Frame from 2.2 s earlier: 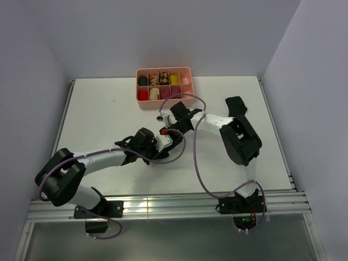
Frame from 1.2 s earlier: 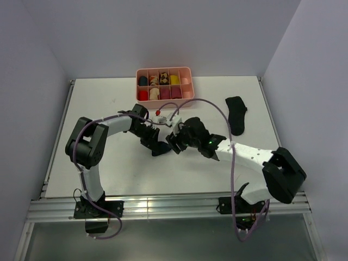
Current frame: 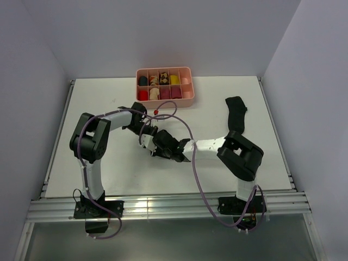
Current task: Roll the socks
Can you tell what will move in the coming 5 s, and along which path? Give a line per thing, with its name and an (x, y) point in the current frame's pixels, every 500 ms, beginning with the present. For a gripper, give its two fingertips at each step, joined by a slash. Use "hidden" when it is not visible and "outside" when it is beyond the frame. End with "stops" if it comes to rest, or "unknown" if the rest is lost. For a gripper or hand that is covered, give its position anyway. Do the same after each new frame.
robot's left gripper: (157, 151)/(157, 151) (139, 124)/(141, 124) (120, 121)/(123, 122) (148, 143)/(150, 144) (153, 155)/(155, 157) (156, 153)/(156, 153) (158, 146)/(158, 146) (159, 146)/(159, 146) (156, 145)/(156, 145) stops
robot's right gripper: (163, 150)/(163, 150) (161, 157)/(161, 157) (160, 157)/(160, 157) (160, 157)/(160, 157) (160, 158)/(160, 158) (161, 158)/(162, 157) (172, 145)/(177, 142) (170, 144)/(177, 136) (160, 149)/(164, 139) (159, 150)/(162, 139) (158, 145)/(158, 145)

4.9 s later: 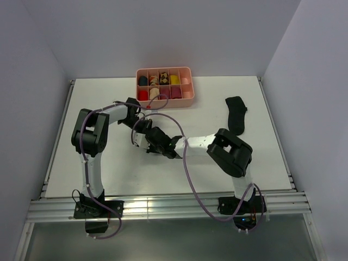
robot's left gripper: (155, 145)/(155, 145) (140, 128)/(140, 128) (124, 134)/(125, 134) (142, 146)/(145, 144) (143, 149)/(147, 145) (142, 152)/(147, 147) (146, 150)/(148, 148) (149, 147)/(149, 147) (152, 144)/(152, 144) stops
robot's right gripper: (158, 144)/(158, 144) (155, 150)/(155, 150) (156, 152)/(156, 152) (155, 155)/(155, 155) (154, 155)/(154, 155) (154, 155)/(154, 155) (154, 155)/(154, 155) (159, 151)/(164, 148) (154, 152)/(161, 142) (157, 154)/(162, 144) (155, 149)/(157, 145)

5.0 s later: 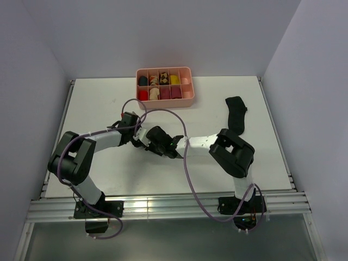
black sock: (151, 146) (162, 143) (176, 110) (183, 87) (186, 87) (187, 91) (188, 94) stops
robot's left gripper: (150, 142)/(150, 142) (141, 131)/(148, 127) (93, 101)/(109, 92) (81, 126)/(99, 115) (85, 127)/(103, 117) (88, 128)/(106, 119) (89, 128)/(106, 119) stops
robot's right gripper: (156, 149)/(157, 146) (158, 145)/(158, 145) (173, 111)/(174, 111) (185, 83)/(186, 83) (186, 91)/(186, 91) (187, 92)/(190, 92) (184, 92)/(190, 92) (188, 84)/(193, 84) (195, 88)/(197, 88) (187, 89)/(188, 89) (184, 96)/(185, 96)

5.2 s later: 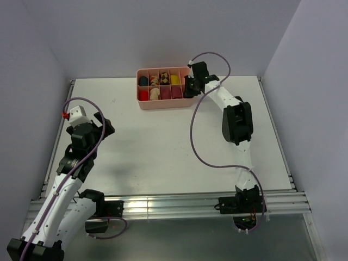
black sock: (237, 115) (237, 115) (236, 115) (222, 119) (172, 130) (167, 130) (187, 122) (190, 122) (188, 129) (194, 139) (195, 139)
robot's left gripper: (91, 129)/(108, 120) (90, 129)/(108, 120) (89, 125)/(107, 117) (90, 125)/(108, 117) (92, 126)/(110, 118) (94, 126)/(112, 119) (95, 126)/(113, 119) (95, 128)/(113, 120) (102, 127)/(119, 121) (133, 134)/(150, 133) (166, 132)/(180, 134)
robot's right gripper: (184, 95)/(186, 95) (212, 72)/(218, 73) (231, 111)/(241, 116) (216, 126)/(225, 130) (161, 139)/(169, 139) (164, 147)/(172, 146) (197, 123)/(206, 123) (171, 117)/(178, 117) (168, 138)/(175, 137) (187, 130)/(195, 130) (211, 141)/(218, 144)

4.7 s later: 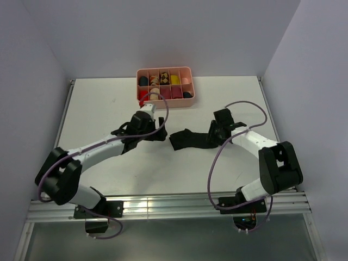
black sock: (194, 140) (196, 139) (190, 133) (186, 134) (184, 134) (184, 134) (184, 134) (181, 135) stops
robot's left gripper: (151, 132)/(166, 133) (173, 134)/(183, 137) (172, 141)/(177, 142) (165, 129)/(181, 131) (124, 120)/(142, 115) (113, 136)/(130, 128) (115, 138)/(132, 131) (119, 137)/(136, 131) (128, 140)/(141, 135) (139, 148)/(150, 145) (150, 144)/(160, 143)
robot's right gripper: (207, 141)/(214, 143) (212, 140)/(218, 144) (206, 125)/(211, 128) (203, 109)/(212, 112) (173, 137)/(183, 132) (163, 148)/(169, 142) (167, 147)/(171, 143) (163, 146)/(163, 146) (162, 140)/(162, 140) (165, 146)/(165, 146) (165, 145)/(165, 145)

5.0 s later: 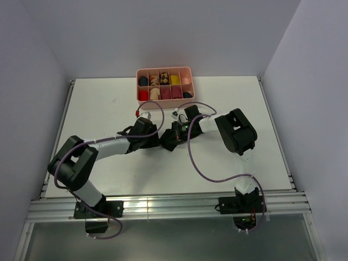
robot's left gripper: (150, 144)/(160, 142) (154, 141)/(163, 139) (157, 138)/(165, 137) (157, 138)/(165, 136) (148, 136)/(158, 133) (138, 137)/(149, 133) (136, 140)/(147, 136) (136, 144)/(146, 140) (138, 146)/(148, 143) (141, 147)/(151, 145) (144, 146)/(154, 143)
robot's right gripper: (165, 145)/(165, 145) (165, 145)/(166, 145) (164, 144)/(167, 145) (165, 141)/(169, 141) (162, 148)/(167, 144) (164, 153)/(169, 147) (167, 147)/(167, 147) (159, 150)/(159, 150) (157, 145)/(157, 145) (160, 147)/(160, 147) (160, 147)/(160, 147)

